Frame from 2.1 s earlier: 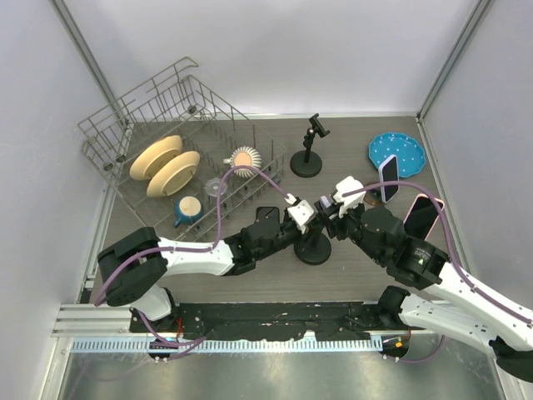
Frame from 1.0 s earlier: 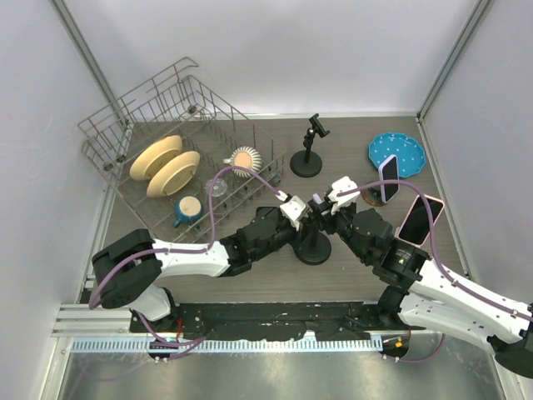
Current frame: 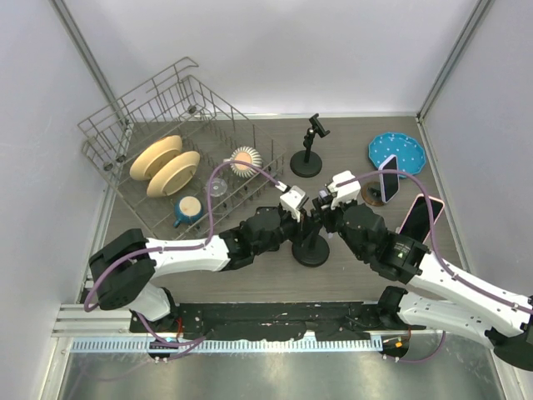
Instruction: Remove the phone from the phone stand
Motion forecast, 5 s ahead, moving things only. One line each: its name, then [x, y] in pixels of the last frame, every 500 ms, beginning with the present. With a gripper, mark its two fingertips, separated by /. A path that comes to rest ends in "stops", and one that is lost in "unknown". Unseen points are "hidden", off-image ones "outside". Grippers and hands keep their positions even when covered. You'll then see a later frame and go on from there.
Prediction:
black clamp phone stand: [312, 236] [311, 238] [310, 243] [308, 247] [307, 255] [306, 257] [310, 231] [325, 182] [333, 164] [332, 170] [333, 169]
lavender-cased phone: [327, 213] [329, 215] [330, 219] [331, 220] hidden hidden [373, 214] [373, 213] [370, 215] [368, 216] [362, 216]
robot's left gripper: [315, 218]/[316, 219] [316, 218]/[317, 219] [318, 220]/[318, 220] [318, 224]/[319, 224] [317, 229]/[318, 229] [315, 234]/[316, 234] [320, 210]/[320, 210] [334, 156]/[334, 156] [342, 144]/[343, 144] [332, 151]/[343, 160] [310, 164]/[331, 182]
robot's right gripper: [320, 204]/[324, 202] [324, 202]/[328, 201] [330, 202]/[334, 202] [331, 202]/[335, 202] [341, 203]/[345, 203] [371, 200]/[375, 200] [374, 198]/[379, 198] [374, 199]/[379, 198] [372, 199]/[376, 199] [369, 200]/[374, 199] [363, 198]/[367, 198]

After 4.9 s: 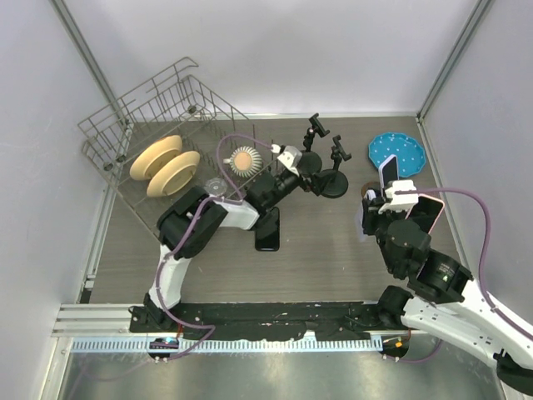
lavender-cased phone: [366, 217] [351, 217] [340, 219] [334, 218] [324, 220] [311, 223] [303, 223] [296, 223] [294, 225] stops
robot's left gripper: [316, 155]/[336, 171] [320, 196]/[343, 223] [326, 208]/[352, 234] [334, 220]/[344, 229] [329, 229]/[330, 230] [306, 219]/[307, 220] [296, 222]/[297, 222] [291, 216]/[292, 216] [287, 217]/[298, 215] [280, 222]/[303, 220] [283, 219]/[308, 219]
robot's right gripper: [364, 200]/[368, 199] [349, 202]/[353, 202] [344, 205]/[347, 206] [339, 204]/[343, 205] [331, 201]/[350, 206] [351, 196]/[376, 199] [372, 204]/[398, 206] stops

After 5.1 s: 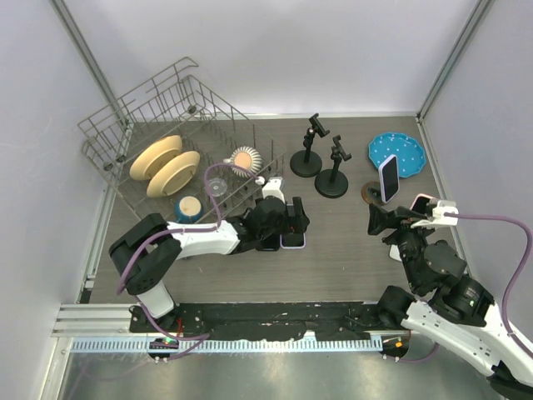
robot's left gripper: [282, 218]/[308, 219] [250, 190]/[278, 193] [183, 188]/[215, 195] [172, 202]/[206, 208] [156, 200]/[189, 200] stops
robot's right gripper: [370, 204]/[397, 206] [336, 210]/[363, 206] [299, 233]/[322, 226] [295, 224]/[317, 226] [285, 224]/[305, 226] [284, 226]/[304, 227] [317, 187]/[345, 187] [376, 161]/[407, 172] [378, 159]/[398, 167] [385, 163]/[395, 166] [395, 163]/[399, 164]

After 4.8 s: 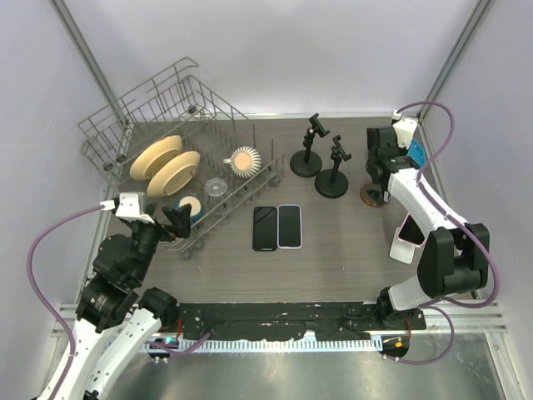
lavender-cased phone: [391, 178] [393, 170] [359, 197] [335, 222] [326, 226] [322, 226] [318, 229] [317, 228] [320, 227] [326, 225] [326, 224]
robot's right gripper: [393, 164]/[396, 165] [399, 156]/[403, 158] [351, 177]/[355, 177] [326, 210]/[329, 209] [313, 208]/[316, 207] [301, 211]/[306, 209] [287, 217]/[300, 213] [291, 225]/[312, 218] [292, 225]/[313, 217] [305, 213]/[326, 209] [323, 213]/[345, 214]

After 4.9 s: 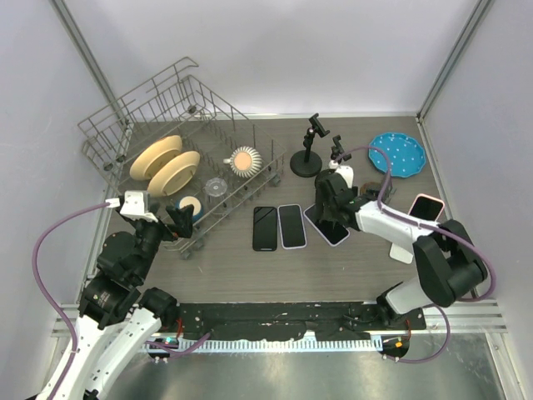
lavender-cased phone: [326, 224] [324, 224] [319, 225] [315, 226] [309, 227] stops
robot's right gripper: [322, 211]/[344, 212] [324, 224]/[344, 228] [312, 231]/[331, 234] [311, 226]/[330, 229] [302, 230]/[320, 232] [306, 222]/[325, 223] [301, 248]/[320, 248] [292, 254]/[310, 254] [290, 249]/[309, 250] [294, 244]/[313, 244] [341, 198]/[372, 201]

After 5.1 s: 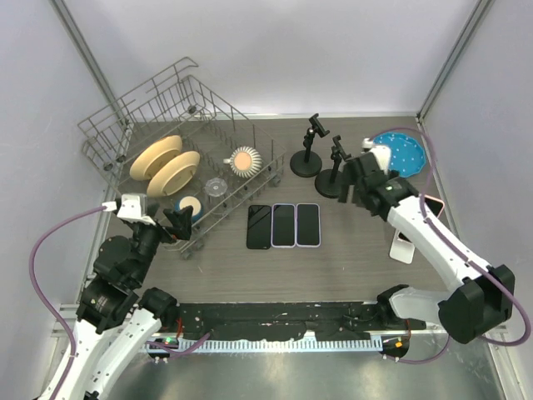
pink-cased phone: [421, 219] [421, 219] [421, 219] [420, 219] [419, 218] [419, 218] [413, 199] [366, 202] [342, 216] [339, 220] [336, 224]
robot's left gripper: [159, 203]/[191, 205] [161, 204]/[193, 208] [165, 206]/[196, 212] [165, 208]/[196, 216] [164, 208]/[195, 216] [164, 208]/[195, 216] [166, 207]/[197, 215] [165, 205]/[197, 212] [167, 205]/[198, 212] [171, 205]/[203, 212] [172, 205]/[203, 213]
robot's right gripper: [350, 196]/[381, 200] [413, 185]/[444, 200] [410, 192]/[442, 203] [420, 195]/[452, 208] [411, 199]/[440, 212] [414, 200]/[440, 213] [412, 181]/[439, 193] [351, 185]/[378, 187] [328, 204]/[353, 202] [328, 206]/[352, 205] [325, 213]/[348, 213]

